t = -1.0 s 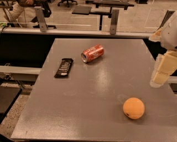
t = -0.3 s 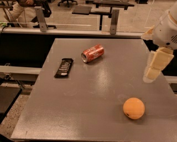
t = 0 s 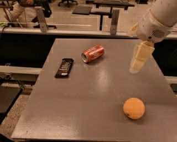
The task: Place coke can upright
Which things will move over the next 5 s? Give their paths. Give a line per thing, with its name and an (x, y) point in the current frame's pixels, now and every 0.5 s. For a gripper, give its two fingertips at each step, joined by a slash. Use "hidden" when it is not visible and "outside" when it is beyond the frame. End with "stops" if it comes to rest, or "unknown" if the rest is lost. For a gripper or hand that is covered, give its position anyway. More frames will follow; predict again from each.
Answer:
red coke can: (93, 53) (93, 53) (93, 53) (93, 53) (93, 53) (93, 54) (93, 54) (94, 52) (95, 51) (98, 48) (98, 48)
robot gripper: (134, 71)/(128, 34) (119, 63)/(112, 31) (110, 61)/(100, 32) (103, 61)/(91, 35) (99, 62)/(87, 38) (98, 63)/(84, 42) (96, 64)/(82, 45) (94, 61)/(84, 46) (93, 58)/(87, 48) (94, 53)/(90, 43) (94, 51)/(92, 42)

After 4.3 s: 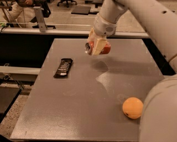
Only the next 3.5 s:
red coke can: (98, 48) (98, 48) (99, 48) (99, 49) (99, 52) (98, 57) (98, 60) (97, 61)
robot gripper: (94, 54)/(89, 44) (94, 52)/(91, 42) (95, 50)/(93, 40) (95, 49)/(96, 40) (96, 51)/(97, 42) (96, 55)/(98, 46) (96, 58)/(98, 49) (96, 59)/(98, 50)

